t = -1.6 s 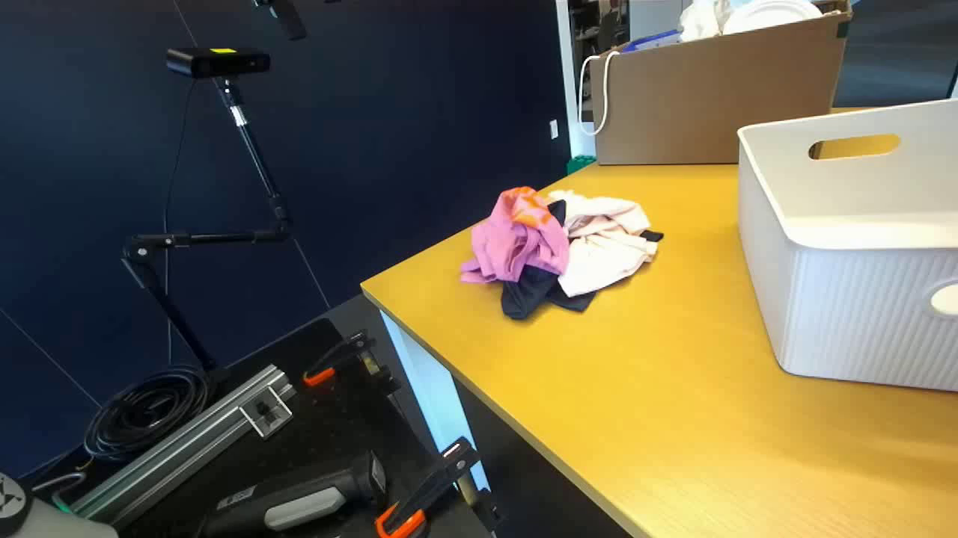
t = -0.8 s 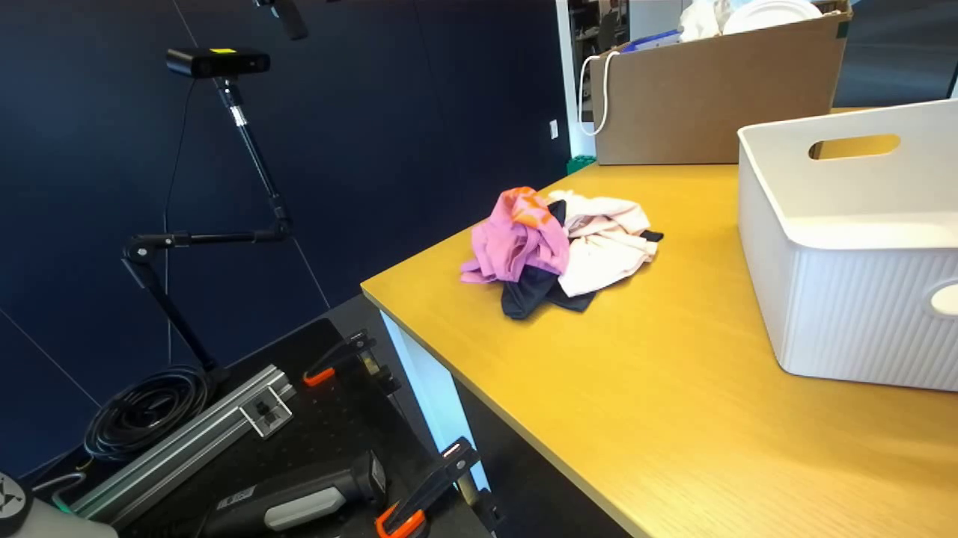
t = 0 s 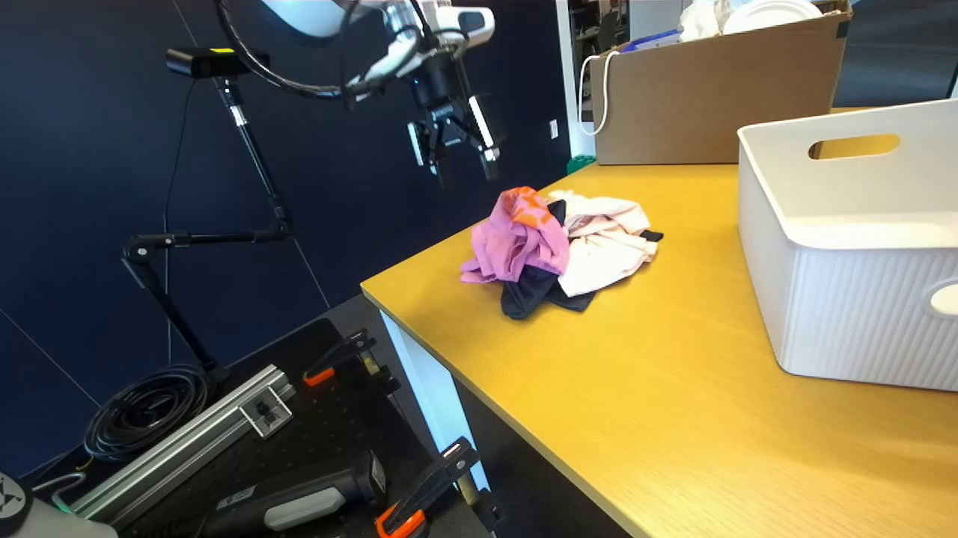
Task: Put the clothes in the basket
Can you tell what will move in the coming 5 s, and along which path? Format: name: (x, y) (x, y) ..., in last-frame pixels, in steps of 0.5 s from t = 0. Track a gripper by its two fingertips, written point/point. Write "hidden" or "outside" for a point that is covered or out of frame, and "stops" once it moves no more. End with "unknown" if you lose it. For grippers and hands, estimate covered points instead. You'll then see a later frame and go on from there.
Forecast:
pink and orange garment: (516, 238) (522, 239) (528, 240) (520, 221) (503, 188) (524, 63) hidden hidden hidden hidden (872, 78)
navy blue garment: (557, 272) (559, 271) (561, 270) (558, 263) (554, 253) (566, 195) (614, 142) (674, 192) (675, 265) stops
pale pink garment: (602, 241) (605, 241) (608, 241) (609, 240) (608, 239) (624, 228) (684, 244) (690, 255) (684, 250) stops
gripper: (493, 176)/(451, 185) (505, 231)/(466, 237) (534, 236)/(505, 242) (517, 239)/(511, 240) (495, 174)/(491, 175) (517, 38)/(513, 40) outside outside outside outside (870, 56)/(860, 56)

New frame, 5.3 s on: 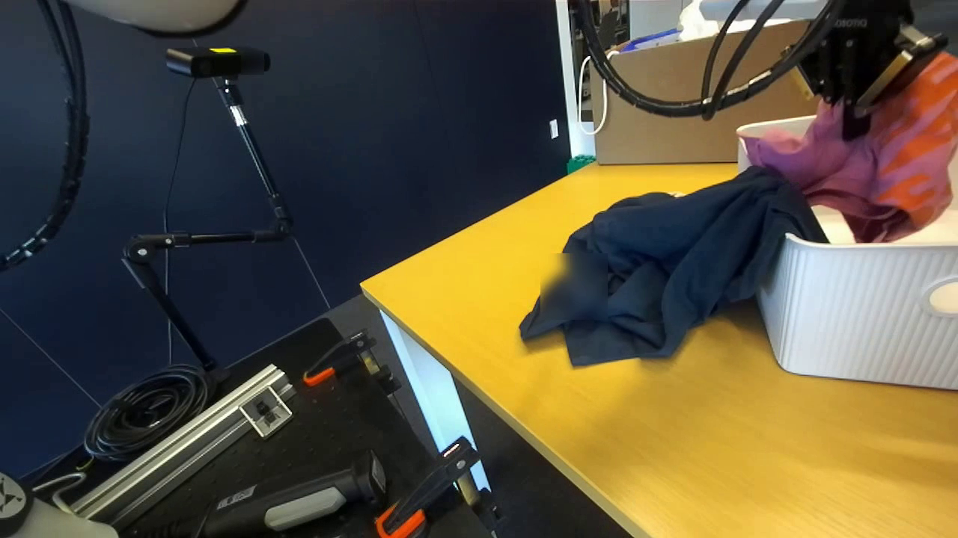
pink and orange garment: (868, 154) (815, 164) (825, 198) (835, 221) stops
gripper: (857, 139)/(848, 137) (770, 161)/(753, 156) (818, 25)/(761, 25) (634, 100)/(611, 89) (578, 161)/(574, 146) (565, 179)/(564, 164) (603, 226)/(604, 204) (644, 252)/(636, 222) (667, 262)/(652, 239) (660, 261)/(656, 256) (648, 216)/(646, 214)

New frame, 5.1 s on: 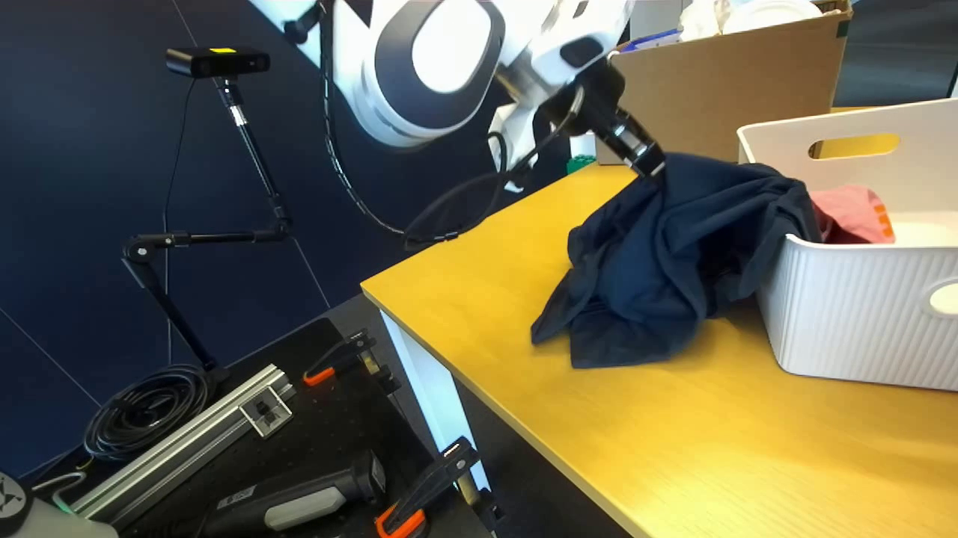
navy blue garment: (677, 251) (784, 158) (873, 22) (884, 77) (901, 183) (906, 227) stops
gripper: (664, 183)/(662, 182) outside outside outside outside outside (649, 140)/(615, 114) (634, 250)/(603, 220) (671, 279)/(629, 253) (682, 289)/(655, 278) (654, 251)/(650, 250)

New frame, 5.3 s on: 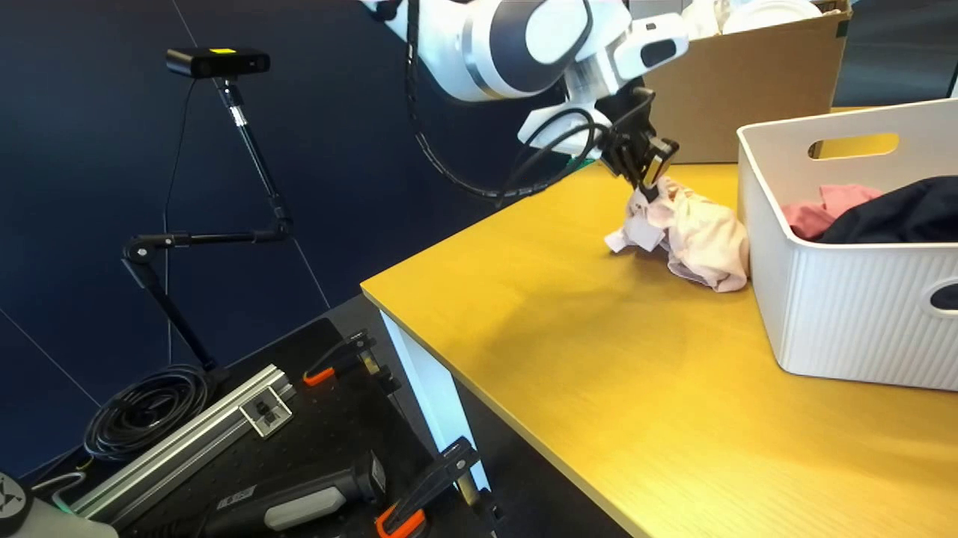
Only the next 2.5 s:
pale pink garment: (684, 235) (713, 162) (786, 95) (854, 125) (879, 159) (808, 164)
gripper: (651, 199)/(647, 198) (747, 7)/(740, 7) outside outside outside (700, 26)/(681, 24)

